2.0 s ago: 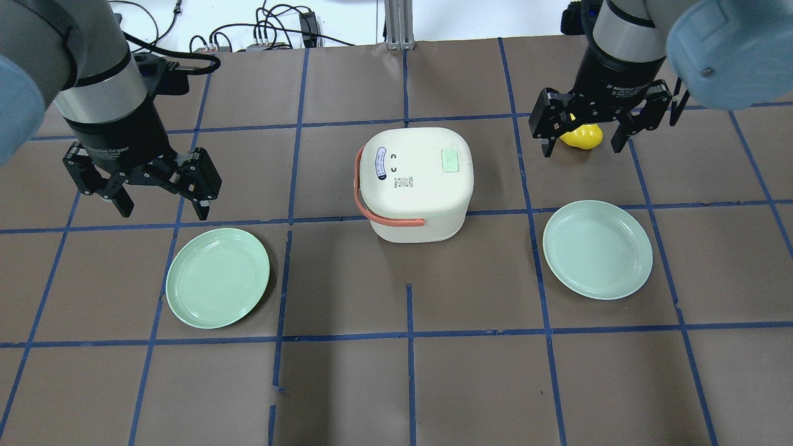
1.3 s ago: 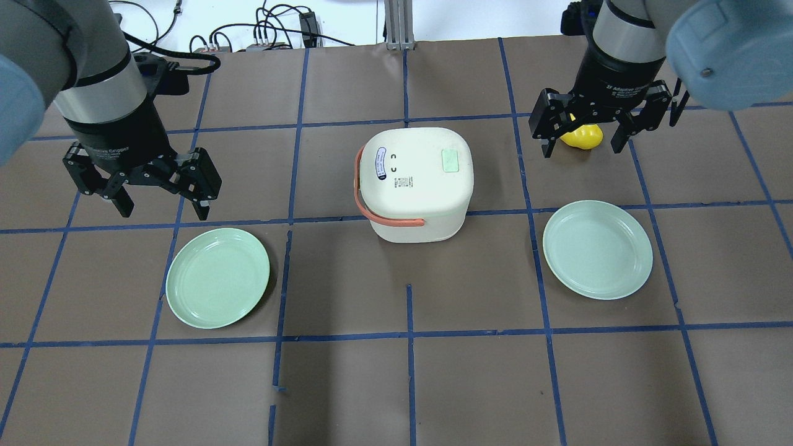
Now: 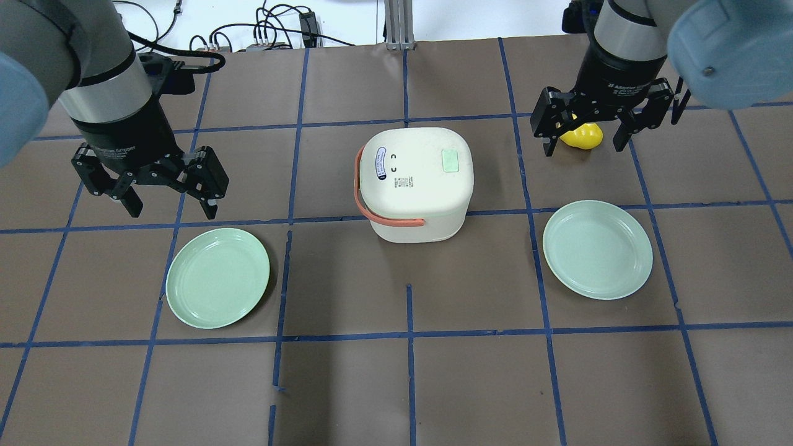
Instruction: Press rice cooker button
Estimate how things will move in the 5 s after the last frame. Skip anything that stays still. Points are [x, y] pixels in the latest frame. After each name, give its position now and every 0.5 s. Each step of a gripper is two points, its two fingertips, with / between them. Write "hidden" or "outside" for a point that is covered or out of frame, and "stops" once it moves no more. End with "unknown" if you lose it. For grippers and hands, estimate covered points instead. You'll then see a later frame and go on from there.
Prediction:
robot's right gripper: [550, 149]/[614, 145] [549, 143]/[614, 140] [499, 143]/[563, 141] [448, 138]/[505, 134] [465, 138]/[473, 137] [465, 124]/[466, 124] [476, 104]/[476, 104] [474, 120]/[474, 120] [462, 148]/[462, 148] [458, 153]/[459, 153] [456, 155]/[457, 155]

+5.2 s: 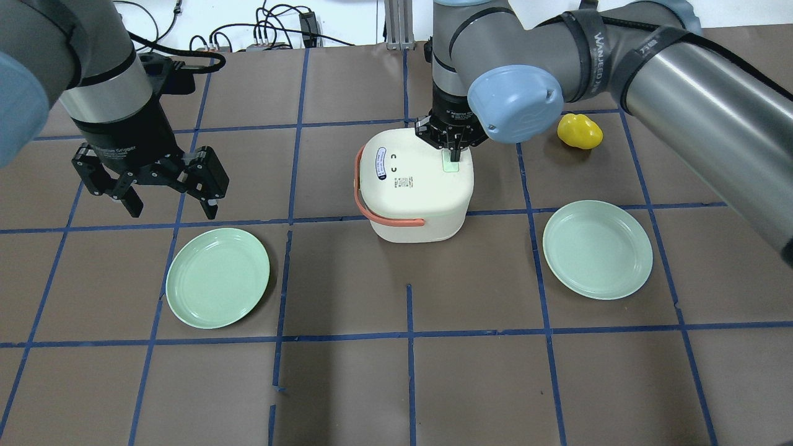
white rice cooker lid: [416, 170] [416, 168] [414, 165] [391, 146] [361, 138] stops
robot's right gripper: [455, 155]/[457, 155] [451, 157]/[453, 157] [442, 139]/[456, 138] [436, 116]/[488, 114] [442, 101]/[511, 99] [508, 83]/[578, 82] [588, 95]/[655, 93] [595, 124]/[662, 121] [581, 132]/[647, 128] [571, 133]/[637, 128] [574, 126]/[640, 120]

